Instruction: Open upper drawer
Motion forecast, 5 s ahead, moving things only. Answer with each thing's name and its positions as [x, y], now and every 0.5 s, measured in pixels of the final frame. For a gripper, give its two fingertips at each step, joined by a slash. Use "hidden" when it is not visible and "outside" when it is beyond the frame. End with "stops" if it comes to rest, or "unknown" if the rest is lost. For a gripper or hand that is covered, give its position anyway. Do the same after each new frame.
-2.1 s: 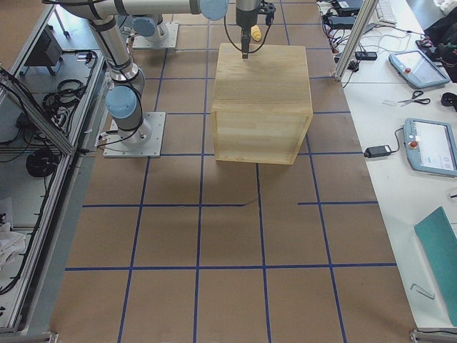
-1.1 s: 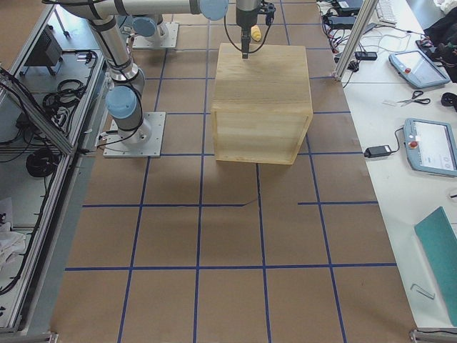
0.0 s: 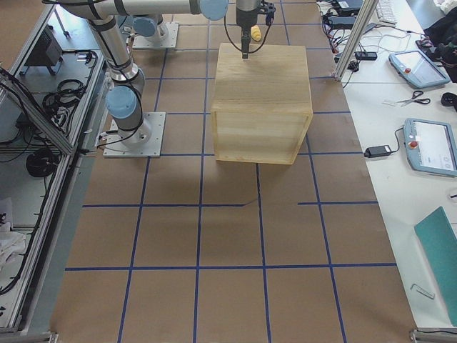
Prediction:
right gripper: outside outside outside outside outside [263, 36]/[260, 29] [263, 39]/[260, 32] [263, 42]/[261, 35] [263, 45]/[260, 37] [262, 48]/[259, 39] [261, 50]/[258, 41]

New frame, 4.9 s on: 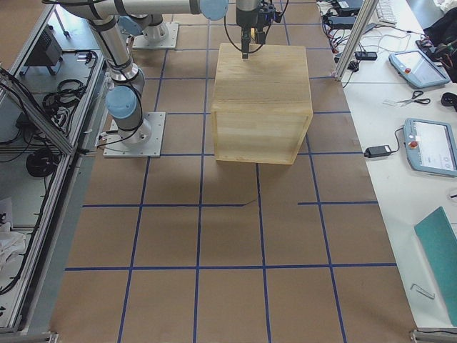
upper wooden drawer: hidden hidden hidden hidden hidden hidden hidden [263, 61] [263, 57] [263, 53] [263, 49]
right gripper: [261, 50]/[258, 41] [261, 51]/[258, 42] [261, 51]/[258, 42] [261, 51]/[258, 43] [262, 50]/[259, 42] [263, 48]/[260, 40] [264, 45]/[261, 37] [266, 42]/[263, 34] [268, 37]/[265, 30] [269, 33]/[266, 26] [269, 30]/[266, 23]

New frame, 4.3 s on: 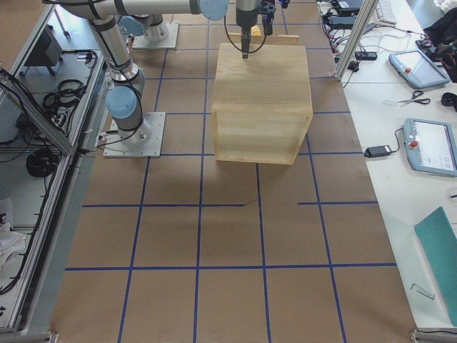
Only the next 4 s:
upper wooden drawer: [263, 54] [263, 51] [263, 47] [263, 44] stops
right gripper: [268, 35]/[266, 28] [269, 32]/[266, 25] [269, 28]/[266, 21] [269, 25]/[266, 18] [269, 22]/[266, 15] [266, 20]/[263, 13] [263, 17]/[260, 11] [260, 15]/[257, 8] outside

